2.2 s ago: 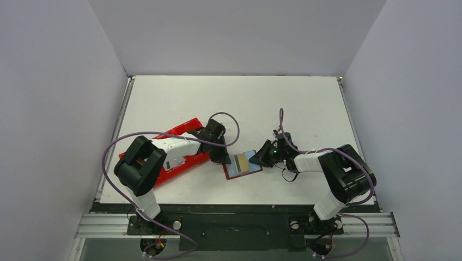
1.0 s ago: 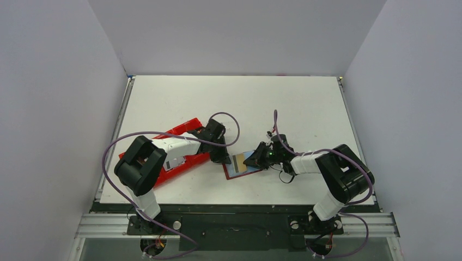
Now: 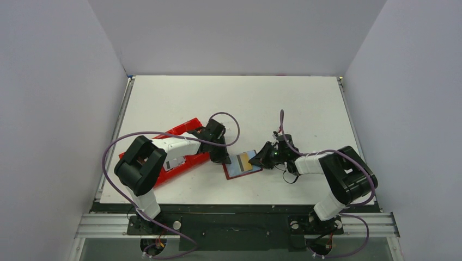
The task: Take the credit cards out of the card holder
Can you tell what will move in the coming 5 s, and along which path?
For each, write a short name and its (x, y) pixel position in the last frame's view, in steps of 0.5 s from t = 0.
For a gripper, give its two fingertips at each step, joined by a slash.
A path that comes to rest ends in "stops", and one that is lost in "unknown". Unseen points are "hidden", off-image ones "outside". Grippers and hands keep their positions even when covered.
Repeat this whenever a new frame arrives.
gold card with black stripe: (245, 162) (247, 162) (250, 161) (252, 160) (253, 157) (249, 148) (244, 140) (240, 136) (235, 138) (215, 137) (194, 138)
robot's left gripper: (230, 162)/(230, 162) (230, 162)/(230, 162) (230, 162)/(230, 162) (228, 161)/(228, 161) (226, 156)/(229, 156) (227, 142)/(235, 139) (233, 140)/(238, 135) (238, 134)/(240, 132) (237, 136)/(237, 136) (212, 133)/(212, 133) (197, 134)/(197, 134)
robot's right gripper: (249, 161)/(249, 161) (252, 161)/(252, 161) (255, 160)/(255, 160) (256, 159)/(256, 159) (257, 156)/(257, 156) (253, 145)/(253, 145) (249, 135)/(249, 135) (245, 135)/(245, 135) (240, 130)/(246, 139) (248, 137)/(259, 144) (249, 138)/(261, 146)

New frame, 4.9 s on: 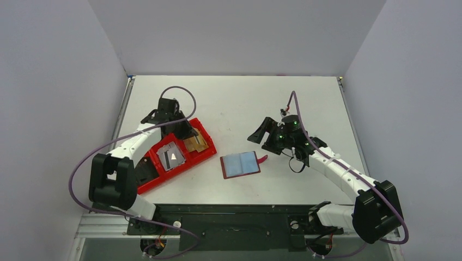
robot's left gripper: (197, 134)/(197, 134) (196, 137)/(197, 137) (193, 136)/(196, 134) (187, 132)/(195, 127) (190, 132)/(199, 127) (201, 137)/(211, 133) (201, 138)/(211, 134) (201, 138)/(210, 134) (201, 138)/(210, 134) (202, 139)/(211, 136) (212, 147)/(220, 145)
robot's right gripper: (249, 139)/(260, 146) (249, 139)/(261, 146) (250, 138)/(261, 145) (250, 138)/(261, 145) (248, 141)/(259, 147) (242, 150)/(256, 155) (234, 161)/(246, 161) (232, 165)/(242, 164) (233, 166)/(238, 166) stops

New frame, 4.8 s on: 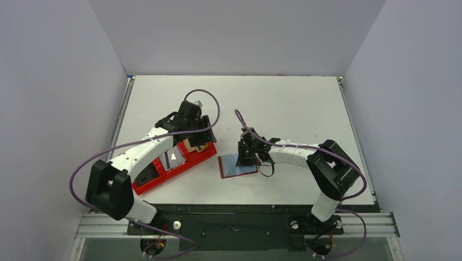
robot's left gripper: (207, 143)/(215, 141) (220, 157)/(227, 155) (224, 165)/(231, 164) (224, 166)/(231, 165) (229, 166)/(234, 165) (231, 166)/(231, 166) (231, 166)/(231, 166) (232, 166)/(232, 166) (238, 161)/(240, 161) (241, 159)/(249, 159) (245, 160)/(254, 160)
robot's right gripper: (236, 165)/(236, 165) (235, 165)/(235, 165) (234, 164)/(234, 164) (234, 164)/(234, 164) (234, 164)/(234, 164) (234, 164)/(234, 164) (242, 161)/(246, 162) (244, 157)/(250, 159) (247, 155)/(253, 157) (253, 150)/(259, 152) (262, 148)/(268, 151)

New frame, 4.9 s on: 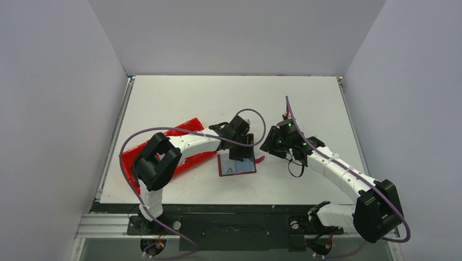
robot's left gripper: (245, 160)/(254, 159) (248, 158)/(258, 158) (239, 150)/(250, 149) (217, 155)/(226, 153) (219, 158)/(222, 157) (222, 160)/(223, 160) (224, 162)/(225, 162) stops
robot's right gripper: (261, 148)/(267, 151) (263, 149)/(269, 152) (260, 150)/(267, 153) (237, 155)/(244, 157) (232, 160)/(238, 162) (231, 161)/(237, 163) (232, 161)/(237, 163) (233, 160)/(237, 162) (236, 160)/(238, 162) stops

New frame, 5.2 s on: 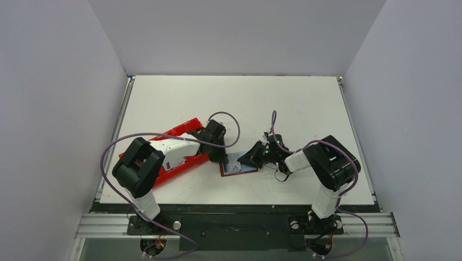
robot's right gripper: (238, 160)/(238, 160) (240, 160)/(240, 160) (240, 159)/(241, 160) (240, 159)/(240, 159) (241, 160)/(241, 160) (245, 160)/(245, 160) (244, 158)/(245, 160) (241, 160)/(242, 161) (241, 160)/(241, 160) (242, 160)/(242, 160) (248, 159)/(248, 159)

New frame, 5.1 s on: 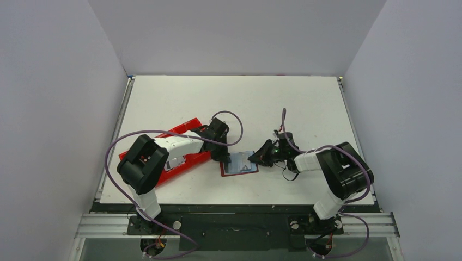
silver card: (243, 162) (245, 162) (246, 162) (245, 159) (243, 149) (241, 146) (241, 145) (234, 144) (208, 143) (179, 146) (175, 152)
robot's left gripper: (229, 161)/(229, 161) (229, 161)/(229, 161) (219, 162)/(222, 161) (224, 154)/(233, 153) (230, 153)/(237, 149) (237, 148)/(241, 144) (240, 144)/(240, 144) (236, 146)/(236, 146) (209, 138)/(209, 138) (173, 149)/(173, 149) (168, 153)/(168, 153)
robot's right gripper: (249, 159)/(249, 159) (251, 158)/(251, 158) (252, 158)/(252, 158) (250, 155)/(250, 155) (247, 146)/(247, 146) (246, 143)/(246, 143) (246, 142)/(246, 142) (245, 137)/(249, 144) (249, 141)/(255, 147) stops

